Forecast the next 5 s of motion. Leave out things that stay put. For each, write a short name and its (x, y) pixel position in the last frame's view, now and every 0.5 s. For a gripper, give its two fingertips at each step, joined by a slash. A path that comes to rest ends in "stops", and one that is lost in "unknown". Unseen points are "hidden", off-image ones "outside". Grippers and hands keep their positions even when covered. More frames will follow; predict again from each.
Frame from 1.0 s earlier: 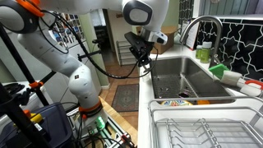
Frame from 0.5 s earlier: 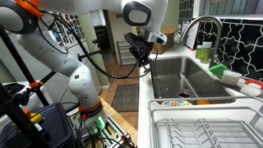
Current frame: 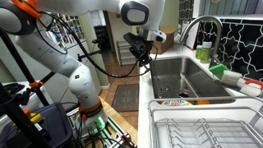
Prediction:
metal serving spoon with black handle: (145, 66) (145, 65) (143, 60) (147, 54) (158, 51) (169, 52) (181, 55) (194, 61) (208, 75) (209, 90) (205, 103)
gripper: (141, 68)/(141, 67) (141, 67)/(140, 66) (140, 65)/(139, 64) (140, 58)/(140, 57) (152, 56)/(152, 55) (154, 56)/(154, 55) (166, 57)/(166, 56) (186, 62)/(186, 60) (195, 69)/(196, 68) (195, 87)/(196, 85) (192, 98)/(194, 96)

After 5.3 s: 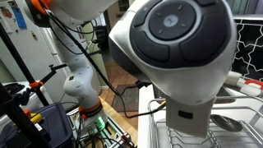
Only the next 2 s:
metal serving spoon with black handle: (203, 113) (204, 118) (213, 120) (218, 123) (220, 125)
gripper: (192, 101)/(194, 100) (191, 108)/(192, 107) (187, 113)/(194, 108) (184, 118)/(203, 104) (193, 110)/(215, 89)

